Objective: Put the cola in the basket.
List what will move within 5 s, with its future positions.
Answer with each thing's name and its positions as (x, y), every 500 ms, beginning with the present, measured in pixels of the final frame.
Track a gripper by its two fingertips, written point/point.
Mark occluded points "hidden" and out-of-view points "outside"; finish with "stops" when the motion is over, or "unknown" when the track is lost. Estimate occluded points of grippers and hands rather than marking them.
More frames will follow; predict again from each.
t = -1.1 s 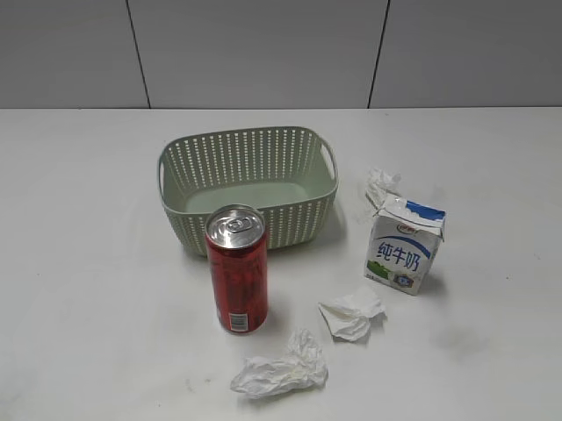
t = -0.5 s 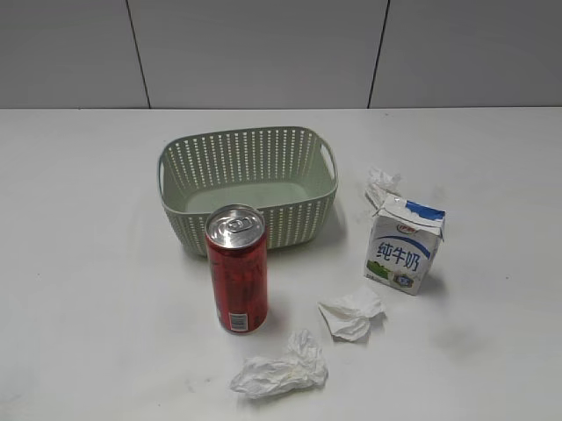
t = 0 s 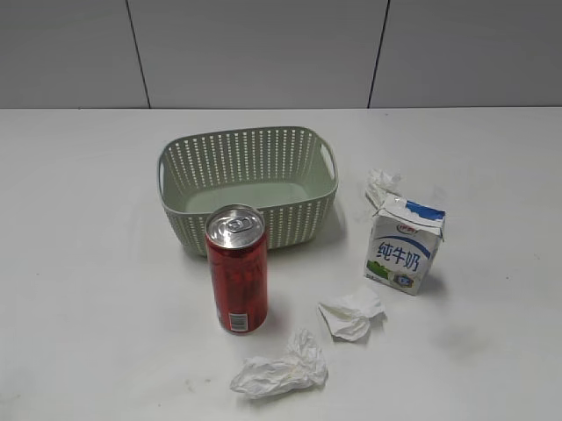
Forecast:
red cola can: (238, 269) (238, 269) (238, 269) (238, 269) (238, 269) (238, 269) (240, 248) (243, 222) (245, 196) (249, 183) (253, 174)
robot's left gripper: outside outside outside (131, 163)/(166, 209) (207, 199)/(239, 243) (223, 223)/(254, 265) (227, 240)/(257, 281) (225, 246)/(253, 283) (225, 182)/(256, 219) (210, 62)/(245, 97) (227, 120)/(255, 148)

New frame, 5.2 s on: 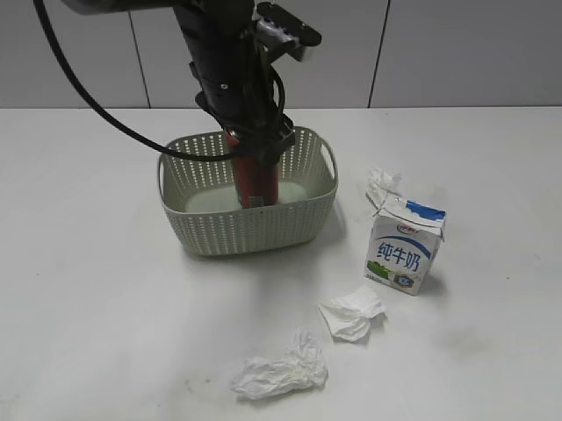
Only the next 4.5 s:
robot's left gripper: (242, 137)/(269, 164) (247, 148)/(276, 176) (234, 91)/(269, 124) (148, 53)/(190, 79) outside outside outside outside stops

